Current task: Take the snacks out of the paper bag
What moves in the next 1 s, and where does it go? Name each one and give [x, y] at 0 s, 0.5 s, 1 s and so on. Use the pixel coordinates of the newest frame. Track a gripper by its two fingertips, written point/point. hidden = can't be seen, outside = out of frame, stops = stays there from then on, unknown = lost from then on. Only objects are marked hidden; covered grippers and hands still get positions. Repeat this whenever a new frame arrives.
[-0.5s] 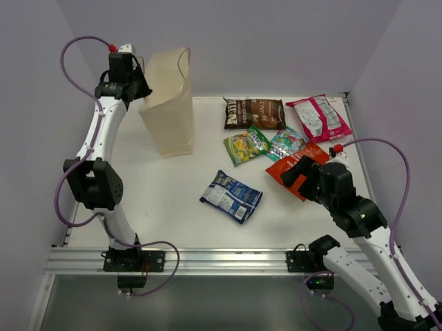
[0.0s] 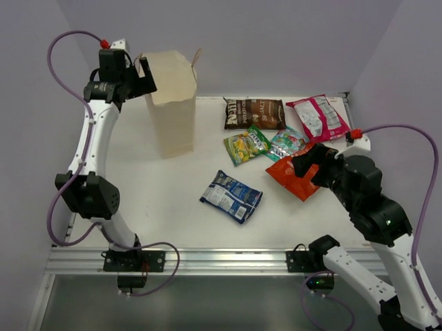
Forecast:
robot's left gripper: [130, 92]/[154, 85] [87, 104]/[121, 99] [79, 113]/[114, 108]
robot's right gripper: [293, 158]/[318, 164] [342, 137]/[375, 139] [371, 140]/[410, 143]

